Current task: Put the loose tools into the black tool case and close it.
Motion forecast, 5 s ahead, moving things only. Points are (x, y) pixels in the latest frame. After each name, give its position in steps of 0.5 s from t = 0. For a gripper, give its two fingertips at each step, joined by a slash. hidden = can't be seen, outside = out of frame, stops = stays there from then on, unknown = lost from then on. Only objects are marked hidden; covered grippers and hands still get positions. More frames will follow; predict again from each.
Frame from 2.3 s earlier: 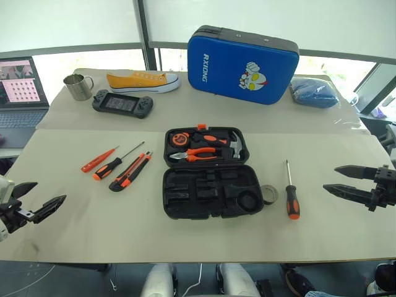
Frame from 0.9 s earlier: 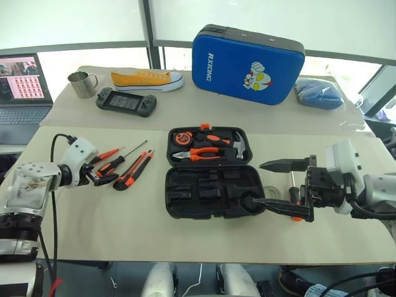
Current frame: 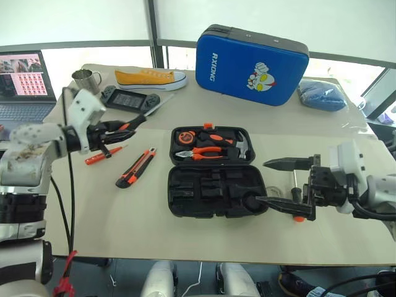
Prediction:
small black and orange screwdriver: (139, 120) (191, 164) (200, 172) stops
large black and orange screwdriver: (295, 196) (295, 196) (295, 196) (295, 196) (295, 196) (295, 196) (295, 196) (295, 196) (275, 190) (249, 183) (223, 176)
left gripper: (127, 123)/(136, 132) (179, 160)/(179, 170) (189, 167)/(188, 177) (193, 167)/(192, 174) (198, 167)/(196, 172) (203, 170)/(201, 174) (201, 150)/(200, 169) (210, 148)/(207, 178) (202, 153)/(199, 186) (190, 159)/(186, 192) (177, 164)/(174, 197)
right gripper: (262, 164)/(255, 198) (268, 164)/(258, 196) (271, 161)/(259, 192) (270, 160)/(258, 190) (269, 158)/(256, 188) (272, 163)/(257, 191) (335, 202)/(309, 213) (324, 209)/(298, 213) (295, 198)/(277, 204) (266, 185)/(257, 194) (237, 171)/(237, 183)

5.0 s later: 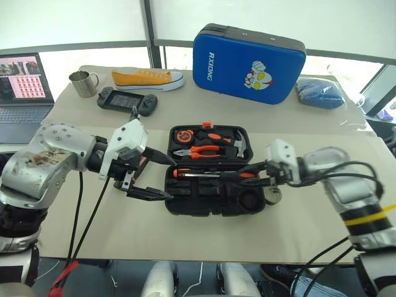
orange voltage tester pen: hidden hidden hidden hidden hidden (103, 157) (103, 157) (103, 157) (105, 157) (159, 159) (193, 177)
left gripper: (177, 164)/(174, 197) (178, 163)/(177, 196) (181, 161)/(180, 194) (181, 162)/(179, 194) (175, 162)/(177, 193) (127, 175)/(137, 201) (70, 174)/(88, 194) (91, 147)/(104, 164) (101, 153)/(109, 162) (152, 157)/(153, 163) (188, 173)/(186, 180)
right gripper: (237, 171)/(237, 183) (236, 172)/(238, 183) (232, 159)/(231, 182) (220, 176)/(220, 181) (217, 177)/(217, 181) (227, 167)/(227, 183) (248, 155)/(246, 188) (258, 160)/(251, 194) (267, 162)/(256, 197) (271, 171)/(260, 206) (274, 178)/(262, 211)

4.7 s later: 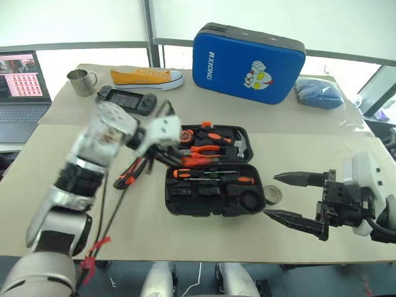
orange voltage tester pen: (193, 161) (193, 187) (194, 186) (196, 185) (196, 186) stops
left gripper: (184, 158)/(182, 165) (191, 183)/(189, 190) (190, 177)/(189, 186) (189, 170)/(189, 183) (196, 176)/(195, 183) (198, 179)/(196, 184) (191, 179)/(189, 183) (192, 179)/(189, 183) (193, 181)/(191, 184) (191, 186)/(189, 190) (109, 171)/(121, 184)
right gripper: (273, 177)/(262, 211) (275, 179)/(262, 212) (275, 177)/(261, 208) (275, 174)/(260, 205) (275, 175)/(261, 205) (275, 176)/(261, 205) (270, 170)/(257, 199) (261, 165)/(249, 193) (260, 166)/(249, 194) (259, 165)/(247, 192) (246, 157)/(241, 192)

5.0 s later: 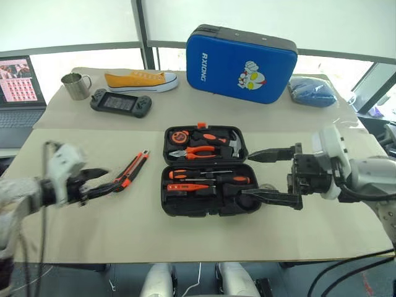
orange and black utility knife: (134, 170) (134, 170) (134, 170) (165, 180) (200, 195) (209, 202) (204, 204) stops
left gripper: (109, 171)/(121, 184) (92, 163)/(111, 181) (121, 169)/(135, 183) (149, 179)/(156, 191) (181, 192)/(182, 203) (192, 197)/(190, 210) (190, 196)/(187, 215) (193, 195)/(190, 214) (203, 198)/(201, 203) (200, 195)/(198, 202) (191, 154)/(193, 171)
right gripper: (246, 157)/(241, 192) (238, 167)/(238, 204) (236, 171)/(232, 205) (244, 178)/(239, 213) (254, 186)/(248, 220) (258, 190)/(250, 223) (259, 187)/(250, 221) (260, 185)/(250, 218) (260, 181)/(251, 214) (269, 186)/(258, 216) (313, 204)/(297, 225)

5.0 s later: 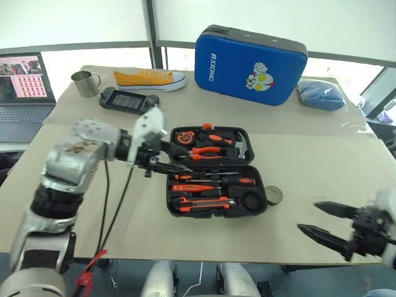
small black and orange screwdriver: (199, 175) (199, 175) (199, 175) (199, 175) (199, 175) (199, 175) (199, 175) (194, 192) (189, 205) stops
large black and orange screwdriver: (225, 181) (225, 181) (225, 181) (225, 181) (225, 181) (225, 181) (225, 181) (222, 200) (220, 214) stops
orange voltage tester pen: (193, 188) (193, 188) (193, 188) (193, 188) (193, 188) (193, 188) (193, 188) (187, 208) (182, 222) stops
orange and black utility knife: (204, 204) (204, 204) (204, 204) (204, 204) (204, 204) (204, 204) (204, 204) (197, 226) (192, 243) stops
roll of tape: (272, 195) (272, 195) (279, 195) (285, 197) (252, 197) (252, 201) (253, 202) (250, 223) (248, 240) stops
black tool case: (215, 174) (215, 174) (215, 174) (215, 174) (215, 174) (215, 174) (215, 174) (210, 192) (206, 206) stops
left gripper: (191, 154)/(193, 171) (192, 159)/(190, 191) (194, 160)/(192, 195) (197, 160)/(195, 196) (199, 162)/(196, 199) (197, 160)/(195, 195) (152, 170)/(155, 176) (157, 183)/(157, 189) (161, 194)/(159, 199) (138, 176)/(152, 190) (160, 172)/(167, 176)
right gripper: (313, 204)/(297, 225) (299, 193)/(292, 221) (281, 197)/(276, 208) (286, 202)/(280, 209) (254, 200)/(248, 208) (251, 181)/(252, 213) (266, 165)/(262, 170) (261, 186)/(259, 191) (256, 202)/(256, 207) (264, 170)/(252, 184) (249, 175)/(238, 183)

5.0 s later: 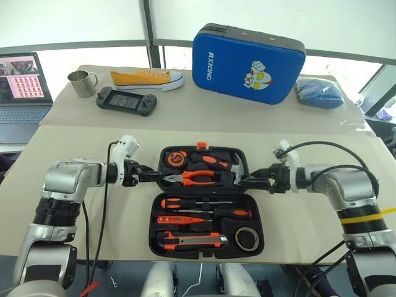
small black and orange screwdriver: (189, 203) (188, 202) (195, 176) (191, 175) (192, 176) hidden hidden hidden hidden hidden hidden
large black and orange screwdriver: (220, 213) (218, 212) (226, 185) (218, 188) (219, 191) hidden hidden hidden hidden hidden hidden
orange voltage tester pen: (182, 220) (180, 218) (189, 192) (182, 187) (183, 188) hidden hidden hidden hidden hidden hidden
orange and black utility knife: (192, 241) (189, 238) (198, 211) (188, 205) (187, 206) hidden hidden hidden hidden hidden hidden
roll of tape: (247, 239) (244, 238) (249, 209) (236, 213) (236, 217) hidden hidden hidden hidden hidden hidden
black tool case: (205, 205) (204, 202) (212, 164) (208, 173) (206, 187) (204, 192) (202, 196) (205, 199) (204, 194) (205, 189) (205, 189)
left gripper: (160, 172)/(167, 176) (161, 170)/(163, 173) (163, 143)/(163, 147) (156, 149)/(159, 154) (150, 157)/(156, 162) (166, 155)/(167, 159) (174, 155)/(172, 158) (172, 161)/(171, 165) (175, 165)/(174, 168) (178, 155)/(176, 158) (204, 187)/(202, 191)
right gripper: (249, 175)/(238, 183) (247, 174)/(243, 177) (260, 144)/(259, 148) (258, 165)/(253, 169) (260, 187)/(253, 191) (254, 212)/(250, 216) (251, 227)/(249, 230) (264, 238)/(261, 241) (236, 214)/(235, 218) (252, 194)/(249, 197) (243, 208)/(241, 211)

